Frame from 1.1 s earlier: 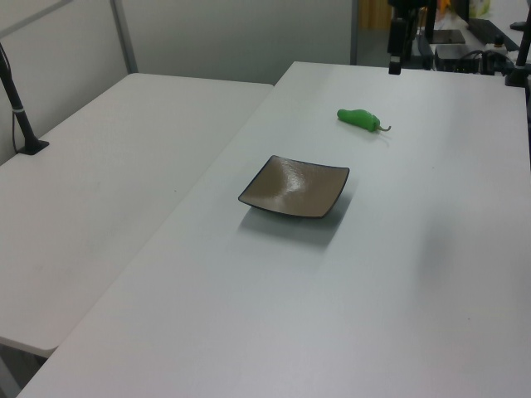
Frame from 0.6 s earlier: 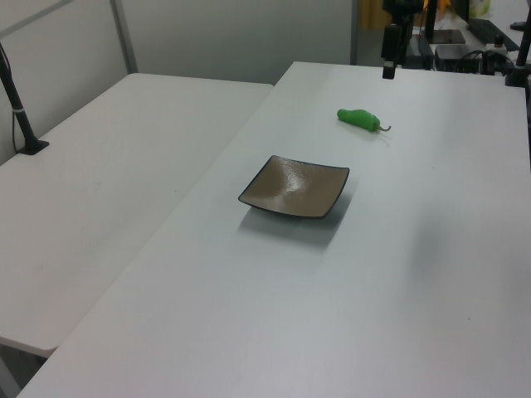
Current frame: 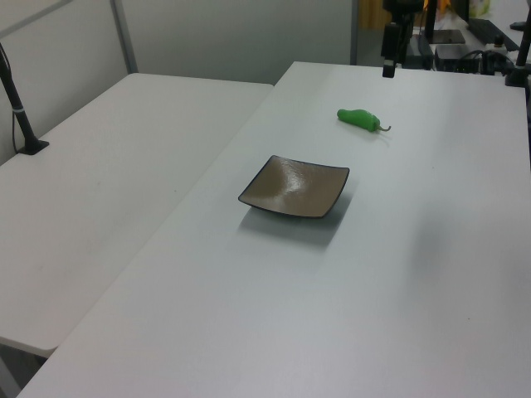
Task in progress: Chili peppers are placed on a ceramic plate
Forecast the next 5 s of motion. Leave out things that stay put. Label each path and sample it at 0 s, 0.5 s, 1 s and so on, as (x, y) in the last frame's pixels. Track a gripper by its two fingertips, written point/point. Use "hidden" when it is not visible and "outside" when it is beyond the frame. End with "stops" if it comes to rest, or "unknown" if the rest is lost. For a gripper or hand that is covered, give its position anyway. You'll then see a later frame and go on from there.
green chili pepper: (360, 120) (360, 120) (360, 120) (360, 120) (360, 120) (360, 120) (360, 120) (359, 120) (358, 117) (356, 101) (342, 104)
gripper: (398, 63)/(388, 76) (402, 44)/(387, 54) (405, 39)/(383, 48) (398, 64)/(375, 73) (387, 86)/(365, 94) (375, 106)/(354, 115) (372, 118)/(351, 127) (364, 122)/(355, 127) (362, 122)/(354, 127) (359, 103)/(351, 108) (348, 96)/(340, 100)

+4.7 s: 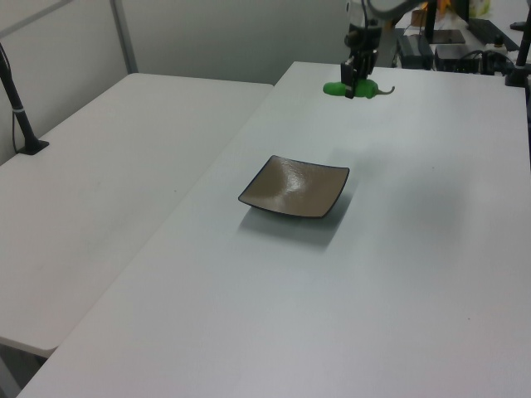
green chili pepper: (353, 89) (332, 117) (301, 150) (292, 171) (290, 183) (292, 188) stops
gripper: (358, 94)/(350, 99) (338, 118)/(330, 123) (307, 154)/(296, 158) (296, 176)/(284, 179) (297, 189)/(285, 193) (298, 191)/(282, 197) (304, 186)/(277, 195) (307, 143)/(279, 151) (364, 67)/(336, 75) (404, 49)/(393, 62) (395, 55)/(390, 68)

